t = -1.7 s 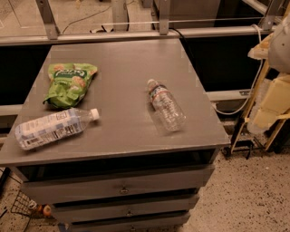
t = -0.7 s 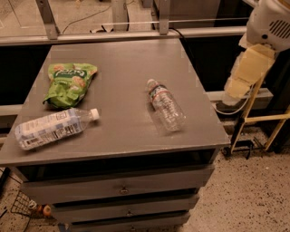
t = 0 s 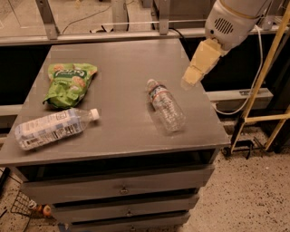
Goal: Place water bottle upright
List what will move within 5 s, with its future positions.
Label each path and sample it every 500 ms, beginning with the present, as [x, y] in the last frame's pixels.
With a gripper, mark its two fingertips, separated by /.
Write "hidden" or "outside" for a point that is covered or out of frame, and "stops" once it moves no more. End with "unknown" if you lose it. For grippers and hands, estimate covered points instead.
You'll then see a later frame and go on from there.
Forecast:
robot gripper with yellow fingers: [185, 87]/[220, 51] [180, 83]/[216, 50] [166, 83]/[209, 55] [150, 85]/[200, 62] [141, 87]/[194, 67] [133, 89]/[188, 71] [129, 94]/[184, 76] [130, 99]/[181, 81] [132, 102]/[181, 84] [144, 103]/[173, 91] [151, 102]/[172, 91]

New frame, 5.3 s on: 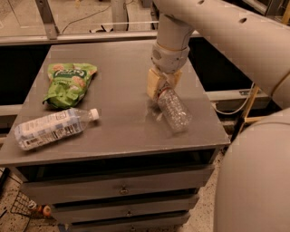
clear water bottle with red-striped label: [172, 105] [173, 95] [173, 88] [172, 83] [171, 78] [166, 72] [161, 65] [158, 66] stops
robot gripper with yellow fingers: [153, 100]/[173, 89] [155, 88]/[174, 80] [155, 82]/[173, 73] [155, 77]/[172, 68] [155, 73]/[170, 63] [151, 67]/[165, 56] [147, 61]/[159, 49] [143, 63]/[157, 50] [143, 63]/[157, 50] [147, 64]/[156, 48] [147, 66]/[155, 47]

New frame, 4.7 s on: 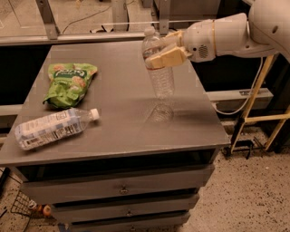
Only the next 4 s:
clear water bottle with red-striped label: [159, 64] [157, 65] [156, 66] [156, 68] [156, 69] [155, 69] [153, 69] [154, 69] [159, 68]
robot gripper with yellow fingers: [148, 64]/[156, 47] [147, 66]/[155, 47] [147, 68]/[156, 48] [147, 69]/[157, 49] [148, 70]/[157, 51] [146, 70]/[155, 51] [144, 69]/[154, 51] [145, 72]/[154, 47] [151, 83]/[160, 39]

